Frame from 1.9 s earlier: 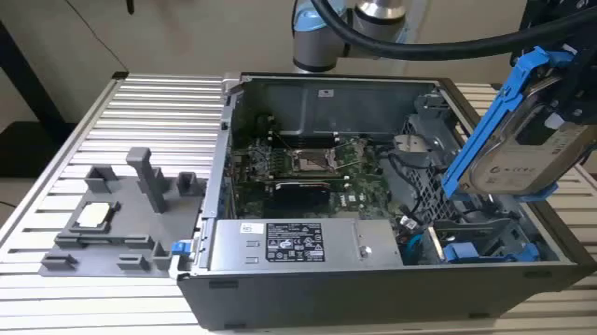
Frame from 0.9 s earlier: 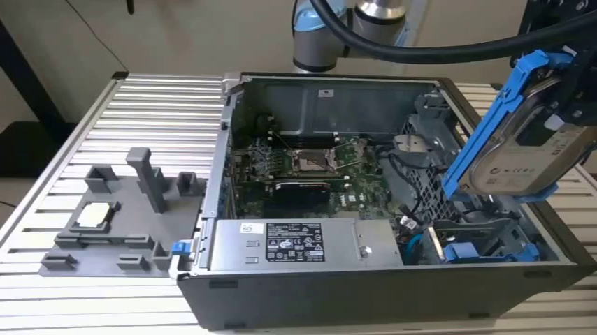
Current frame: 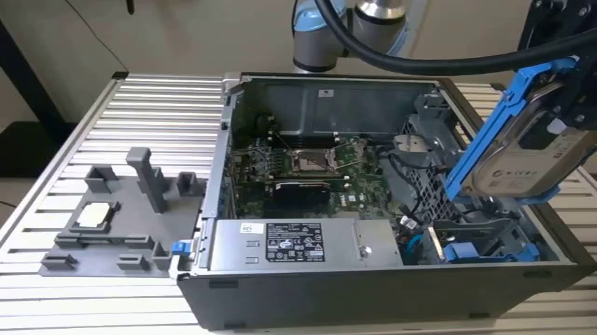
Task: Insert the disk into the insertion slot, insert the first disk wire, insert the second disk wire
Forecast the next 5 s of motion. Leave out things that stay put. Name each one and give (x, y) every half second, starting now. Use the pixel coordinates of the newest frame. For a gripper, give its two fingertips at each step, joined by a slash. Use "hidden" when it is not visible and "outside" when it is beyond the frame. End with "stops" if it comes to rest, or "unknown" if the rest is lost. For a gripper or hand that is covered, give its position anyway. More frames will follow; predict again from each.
hard disk in blue caddy: (536, 136) (538, 138) (540, 140) (541, 142) (542, 144) (541, 147) (539, 151) (533, 158) (528, 164) (524, 170) (519, 176)
gripper: (515, 128)/(530, 144) (517, 130)/(532, 147) (520, 132)/(534, 149) (521, 135)/(536, 151) (522, 137)/(536, 153) (522, 139)/(537, 156) (519, 144)/(533, 161) (514, 151)/(528, 168) (510, 156)/(523, 173) (505, 162)/(518, 179) (500, 169)/(513, 185)

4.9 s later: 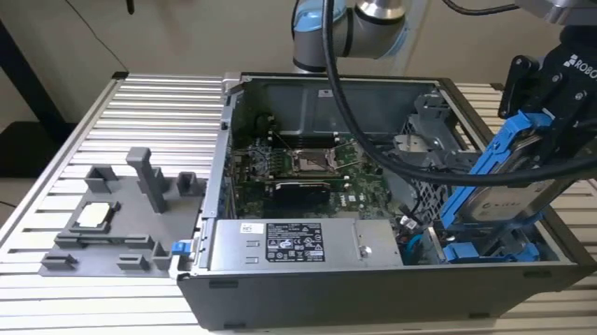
hard disk in blue caddy: (521, 174) (515, 182) (511, 187) (509, 191) (506, 197) (502, 203) (499, 208) (498, 211) (497, 213) (497, 215) (496, 218)
gripper: (501, 167)/(514, 184) (497, 174)/(510, 190) (495, 178)/(508, 194) (494, 181)/(507, 198) (491, 187)/(503, 203) (488, 192)/(500, 209) (485, 197)/(496, 214) (482, 201)/(493, 217) stops

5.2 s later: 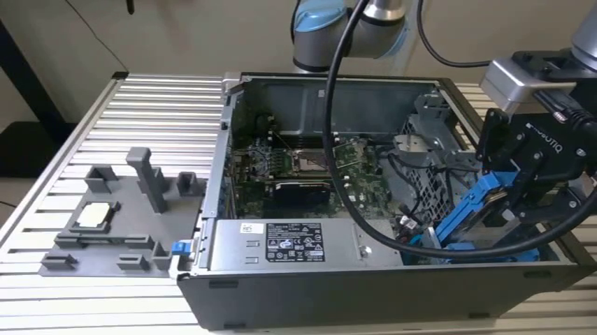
hard disk in blue caddy: (495, 219) (495, 218) (495, 218) (496, 218) (496, 219) (496, 218) (495, 217) (492, 216) (485, 223) (477, 235) (470, 247)
gripper: (480, 199)/(495, 221) (480, 200)/(494, 221) (481, 203)/(492, 219) (479, 200)/(494, 222) (478, 197)/(496, 223) (480, 200)/(493, 220) (481, 203)/(492, 218) (478, 199)/(489, 215) (477, 199)/(487, 214) (477, 195)/(490, 216) (484, 185)/(499, 206)

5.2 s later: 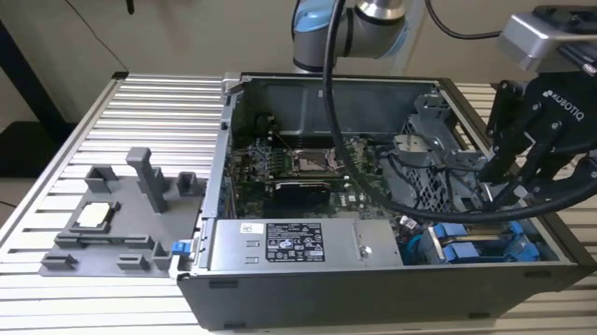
gripper: (488, 180)/(503, 201) (497, 167)/(514, 189) (498, 166)/(514, 188) (498, 166)/(514, 188) (498, 167)/(514, 188) (497, 164)/(513, 186) (499, 162)/(514, 184) (503, 167)/(519, 189) (504, 171)/(520, 193) stops

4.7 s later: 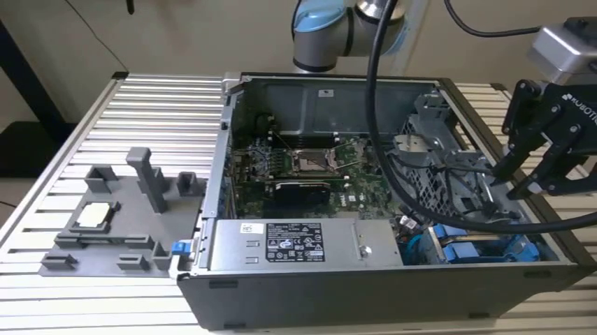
gripper: (502, 172)/(517, 194) (500, 171)/(514, 192) (498, 169)/(512, 190) (497, 170)/(512, 191) (499, 170)/(513, 191) (499, 170)/(513, 191) (503, 177)/(508, 184) (503, 177)/(508, 184) (503, 177)/(508, 184) (505, 183)/(510, 189) (504, 185)/(509, 191)

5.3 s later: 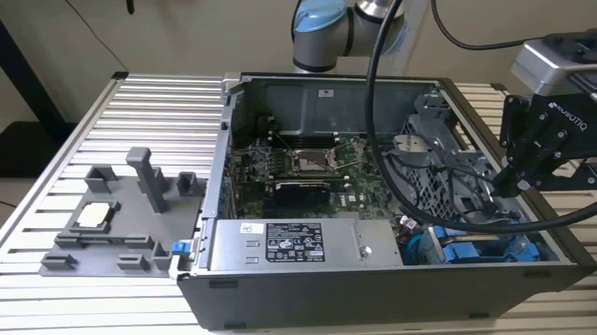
black disk wire: (469, 172) (469, 173) (470, 174) (470, 175) (470, 176) (469, 177) (469, 178) (469, 180) (468, 182) stops
gripper: (503, 185)/(507, 191) (508, 193)/(514, 199) (507, 196)/(512, 202) (504, 196)/(509, 202) (502, 199)/(507, 205) (500, 202)/(505, 208) (497, 203)/(502, 209) (496, 207)/(501, 213) (497, 212)/(502, 218) stops

